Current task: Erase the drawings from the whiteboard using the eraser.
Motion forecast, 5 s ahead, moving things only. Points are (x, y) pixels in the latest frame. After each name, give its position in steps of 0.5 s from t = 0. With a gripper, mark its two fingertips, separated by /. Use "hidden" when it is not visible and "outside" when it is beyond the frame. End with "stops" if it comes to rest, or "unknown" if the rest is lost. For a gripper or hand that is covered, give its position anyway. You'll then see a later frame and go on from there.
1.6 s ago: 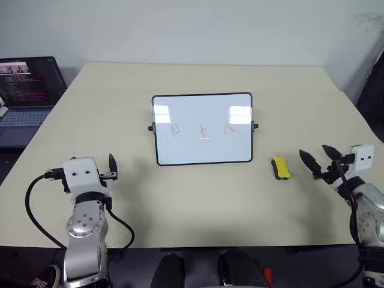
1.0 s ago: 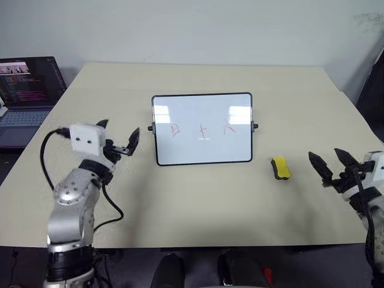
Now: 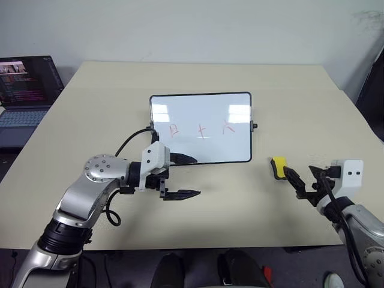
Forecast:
yellow and black eraser: (281, 168) (281, 168) (281, 168) (281, 168) (281, 168) (281, 168) (281, 167) (273, 167) (265, 165) (239, 157) (218, 149)
left gripper: (198, 161)/(201, 192) (200, 164)/(203, 195) (202, 168)/(204, 199) (202, 172)/(202, 203) (202, 173)/(203, 204) (202, 170)/(204, 201) (196, 163)/(202, 192) (187, 162)/(197, 189) (170, 158)/(184, 181) (144, 154)/(163, 172) (134, 147)/(154, 163)
right gripper: (283, 166)/(308, 166) (281, 159)/(307, 159) (277, 155)/(305, 154) (271, 160)/(297, 158) (270, 162)/(293, 159) (272, 160)/(289, 159) (270, 161)/(286, 158) (260, 162)/(275, 160) (252, 161)/(267, 159) (225, 157)/(239, 149) (204, 149)/(216, 141)

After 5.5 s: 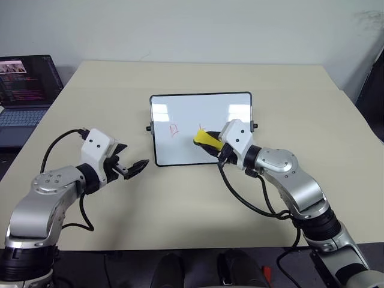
yellow and black eraser: (208, 140) (207, 141) (195, 135) (180, 129) (175, 130) (177, 133) (180, 131) (182, 134) (185, 137) (185, 133) (186, 131)
left gripper: (128, 146)/(149, 160) (132, 147)/(153, 161) (134, 143)/(154, 157) (133, 146)/(153, 161) (134, 146)/(153, 161) (135, 145)/(154, 161) (137, 144)/(155, 161) (140, 145)/(158, 163) (144, 147)/(161, 165) stops
right gripper: (193, 141)/(206, 132) (193, 142)/(205, 132) (183, 138)/(194, 127) (169, 133)/(179, 121) (165, 134)/(174, 122) (168, 136)/(176, 125) (170, 135)/(179, 123) (173, 138)/(181, 126) (175, 142)/(183, 130) (175, 137)/(183, 125) (176, 136)/(184, 123)

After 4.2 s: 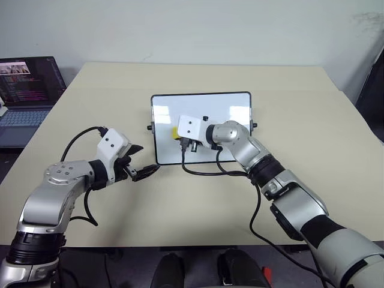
yellow and black eraser: (184, 134) (185, 132) (186, 130) (187, 132) (215, 150) (233, 161) (228, 160) (211, 138) (206, 132) (210, 141) (210, 135)
left gripper: (144, 148)/(160, 166) (144, 148)/(160, 166) (144, 149)/(160, 167) (145, 149)/(161, 167) (151, 148)/(167, 167) (160, 143)/(175, 163) (165, 141)/(179, 161) (163, 142)/(178, 162) (163, 141)/(178, 162) (164, 142)/(178, 163) (162, 146)/(176, 167)
right gripper: (175, 139)/(182, 127) (175, 137)/(183, 124) (176, 135)/(184, 122) (177, 137)/(185, 124) (203, 153)/(214, 143) (220, 162)/(233, 154) (215, 160)/(228, 152) (199, 140)/(211, 130) (195, 135)/(205, 124) (199, 146)/(208, 134) (201, 139)/(209, 127)

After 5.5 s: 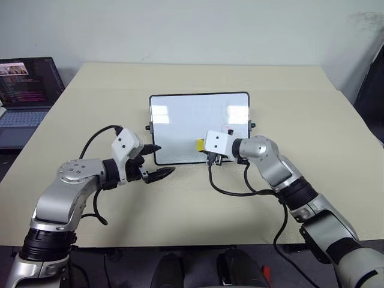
yellow and black eraser: (209, 146) (236, 157) (239, 131) (235, 130) (231, 131) (229, 125) (232, 123) (238, 123) (235, 130) (228, 132) (252, 142)
left gripper: (162, 148)/(176, 168) (167, 146)/(181, 167) (176, 142)/(188, 164) (182, 141)/(193, 164) (183, 143)/(194, 166) (183, 144)/(193, 167) (184, 144)/(194, 168) (187, 143)/(197, 167) (184, 145)/(194, 168) (176, 147)/(186, 169) (186, 143)/(196, 167)
right gripper: (199, 151)/(206, 139) (224, 159)/(236, 149) (228, 131)/(240, 122) (225, 132)/(236, 122) (221, 133)/(232, 123) (221, 128)/(231, 118) (223, 125)/(234, 115) (229, 125)/(239, 115) (226, 132)/(236, 122) (219, 135)/(228, 124) (241, 142)/(253, 135)

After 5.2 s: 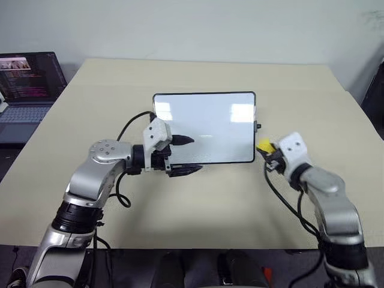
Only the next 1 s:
yellow and black eraser: (268, 149) (284, 161) (284, 161)
left gripper: (194, 140)/(203, 166) (226, 147)/(228, 176) (227, 150)/(231, 178)
right gripper: (256, 148)/(270, 143) (275, 155)/(290, 154) (272, 155)/(296, 152)

